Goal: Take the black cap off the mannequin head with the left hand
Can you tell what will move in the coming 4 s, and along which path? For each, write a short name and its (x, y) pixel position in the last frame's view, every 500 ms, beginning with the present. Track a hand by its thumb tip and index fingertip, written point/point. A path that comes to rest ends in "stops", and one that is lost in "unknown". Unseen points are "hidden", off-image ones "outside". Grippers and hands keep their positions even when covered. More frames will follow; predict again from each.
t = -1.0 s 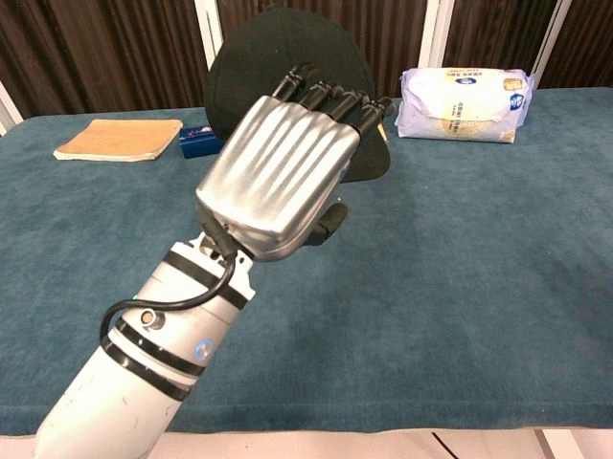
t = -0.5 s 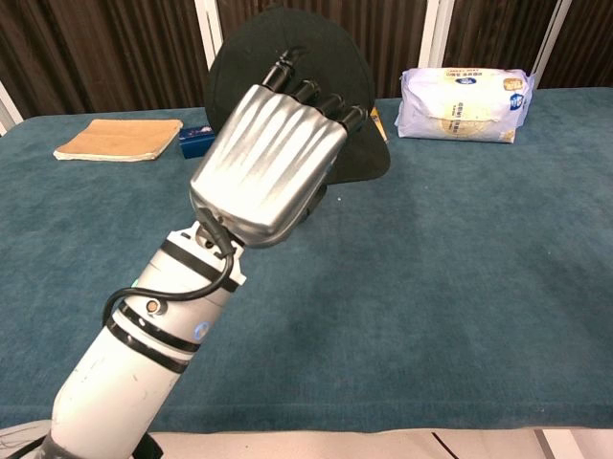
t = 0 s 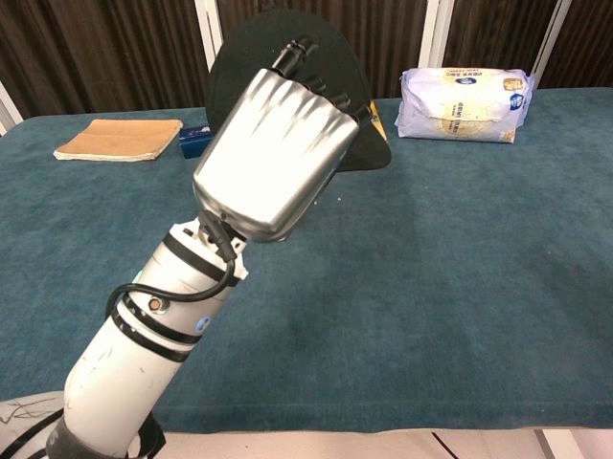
black baseball cap: (294, 96) (290, 91) (289, 69) (256, 17) (153, 8) (95, 60) (65, 173) (73, 238) (77, 249)
left five-fingered robot hand: (325, 148)/(360, 120) (328, 136)/(362, 112) (327, 101)/(358, 77) (292, 35)/(311, 2) outside outside (75, 218)/(103, 183) (105, 312)/(143, 212) (33, 361)/(57, 235)

